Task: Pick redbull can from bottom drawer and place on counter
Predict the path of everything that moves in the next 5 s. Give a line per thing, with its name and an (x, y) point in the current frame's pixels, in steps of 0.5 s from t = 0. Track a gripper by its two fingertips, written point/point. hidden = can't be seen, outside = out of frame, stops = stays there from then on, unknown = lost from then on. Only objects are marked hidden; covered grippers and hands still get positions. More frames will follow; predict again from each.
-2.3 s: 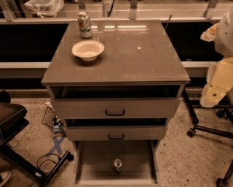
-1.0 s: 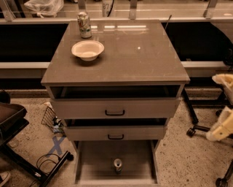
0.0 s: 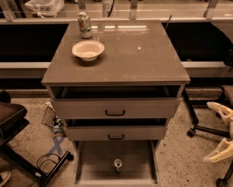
robot gripper: (208, 104)/(205, 160) (195, 113)/(191, 164) (183, 122)/(176, 168) (171, 131)/(164, 173) (165, 138)/(157, 177) (161, 139)/(153, 177) (154, 141)/(149, 178) (146, 147)/(143, 182) (140, 150)/(138, 184) (131, 148)/(130, 181) (125, 147)/(124, 179)

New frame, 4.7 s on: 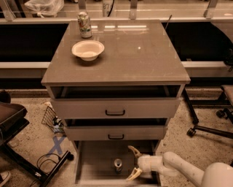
blue and silver Red Bull can: (118, 166) (118, 166) (118, 166) (117, 165) (117, 165) (118, 165) (123, 161) (129, 155) (132, 149) (134, 144) (141, 136)
robot gripper: (129, 147)/(127, 180) (123, 147)/(123, 179) (118, 150)/(117, 176) (115, 155)/(114, 169) (113, 158)/(113, 168) (114, 157)/(114, 168) (119, 153)/(119, 164) (125, 145)/(124, 156) (128, 138)/(127, 150) (130, 132)/(129, 144) (137, 122)/(135, 134)

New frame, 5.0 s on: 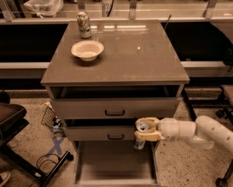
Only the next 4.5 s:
blue and silver Red Bull can: (141, 136) (151, 118) (162, 97) (167, 71) (164, 54) (159, 45) (154, 43) (154, 47) stops
robot gripper: (137, 122)/(135, 134) (147, 102)/(145, 113) (159, 79)/(156, 89) (162, 53)/(159, 62) (159, 37)/(155, 46) (154, 29)/(151, 37) (150, 28)/(147, 35) (151, 32)/(148, 39) (150, 33)/(147, 39) (150, 33)/(146, 40)

